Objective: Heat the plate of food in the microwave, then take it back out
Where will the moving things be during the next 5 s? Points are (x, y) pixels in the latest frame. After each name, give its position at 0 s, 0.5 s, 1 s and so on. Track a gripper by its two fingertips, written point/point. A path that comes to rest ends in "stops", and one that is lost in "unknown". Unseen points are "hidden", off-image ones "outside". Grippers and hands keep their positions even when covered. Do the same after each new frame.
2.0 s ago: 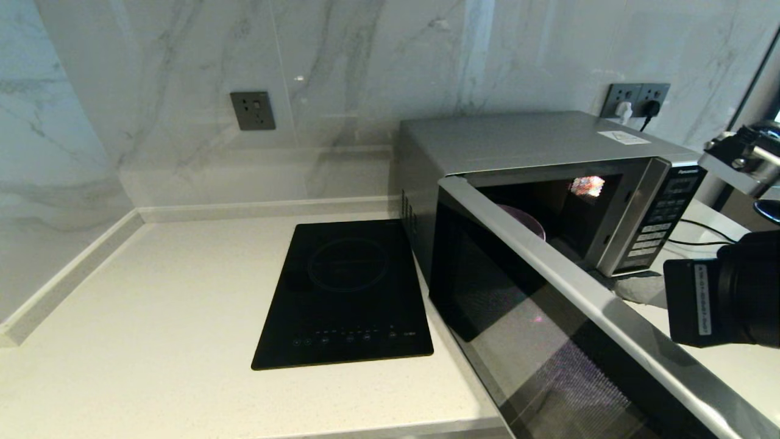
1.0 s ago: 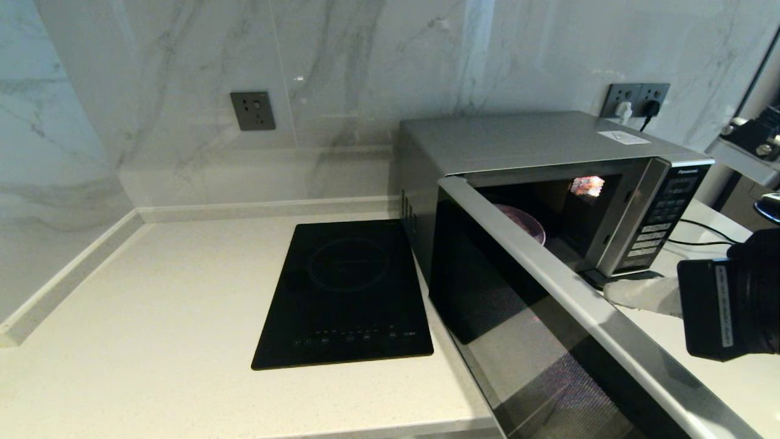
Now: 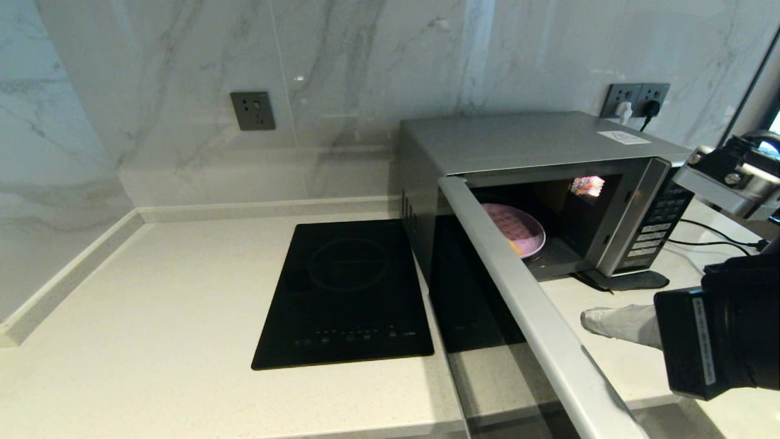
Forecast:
robot's right gripper: (592, 314)/(594, 313) (646, 279)/(648, 279) (648, 288)/(650, 289) (586, 252)/(621, 279) (555, 250)/(590, 286) (536, 249)/(568, 285) (528, 247)/(559, 283) (526, 254)/(558, 290) (528, 256)/(562, 291) (528, 253)/(561, 289) (532, 245)/(564, 280)

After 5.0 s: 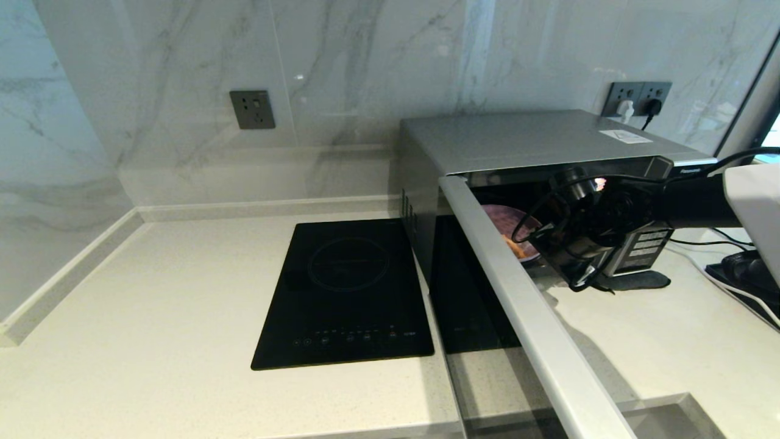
purple plate of food: (507, 233) (506, 233) (507, 236) (509, 238) (517, 243) (526, 248) (549, 262) (593, 289) (666, 314) (734, 340) (754, 356)
robot's right gripper: (532, 245)/(564, 280) (531, 248)/(563, 283) (535, 255)/(556, 278) (546, 264)/(547, 265) (549, 262)/(550, 263) (557, 260)/(558, 261) (574, 274)/(575, 276) (637, 297)/(639, 299) (737, 337)/(739, 338) outside outside

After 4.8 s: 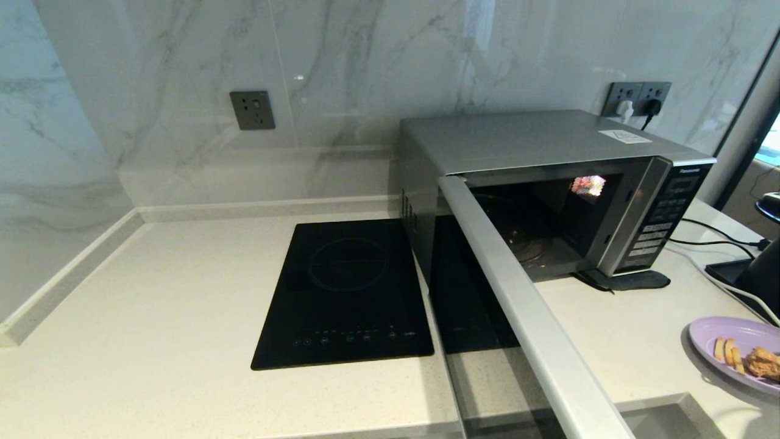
robot's right gripper: outside outside outside outside outside outside outside outside (771, 70)/(770, 77) (619, 261)/(620, 263) (588, 306)/(589, 307)

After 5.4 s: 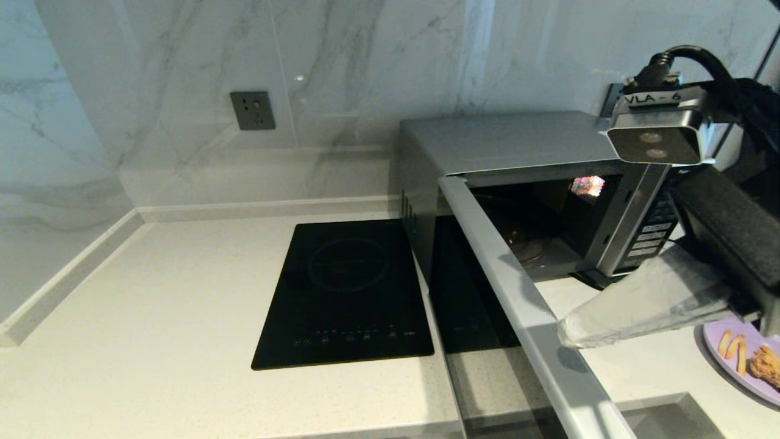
microwave door: (511, 343) (511, 343) (511, 343) (539, 345) (571, 342) (597, 323) (593, 281) (566, 244) (553, 235) stops
robot's right gripper: (567, 329)/(568, 329) (552, 347)/(554, 348) (527, 377)/(529, 377) (537, 358)/(539, 358) (566, 318)/(568, 318) (604, 283)/(606, 283) (619, 229)/(621, 229) (598, 204)/(600, 205) (578, 177)/(580, 178) (568, 172)/(569, 173) (563, 179)/(565, 180)

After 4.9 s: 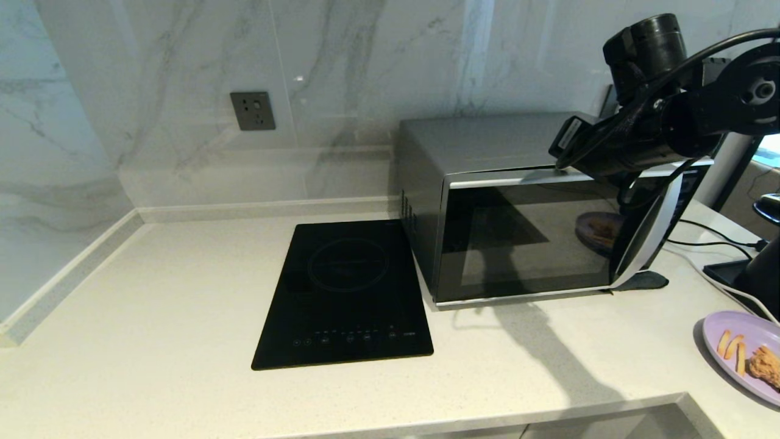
microwave door: (553, 235) (560, 240) (566, 244) (567, 245) (565, 244) (559, 239) (552, 235) (547, 232) (541, 229) stops
robot's right gripper: (563, 179)/(565, 180) (579, 165)/(581, 166) (614, 152)/(615, 153) (622, 215)/(623, 216) (610, 221)/(612, 222) (593, 186)/(594, 187) (579, 182)/(581, 183) (573, 175)/(574, 176) (572, 166)/(573, 167) (576, 163)/(577, 164) (629, 160)/(630, 161)

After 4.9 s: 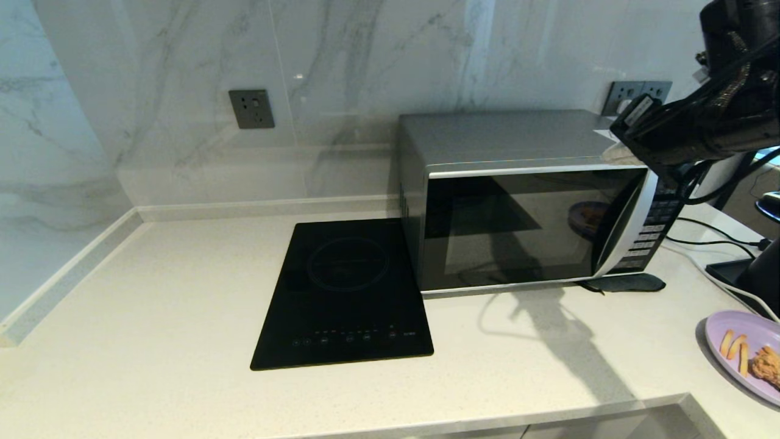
robot's right gripper: (609, 156)/(610, 157) (728, 210)/(729, 212) outside outside outside outside outside outside stops

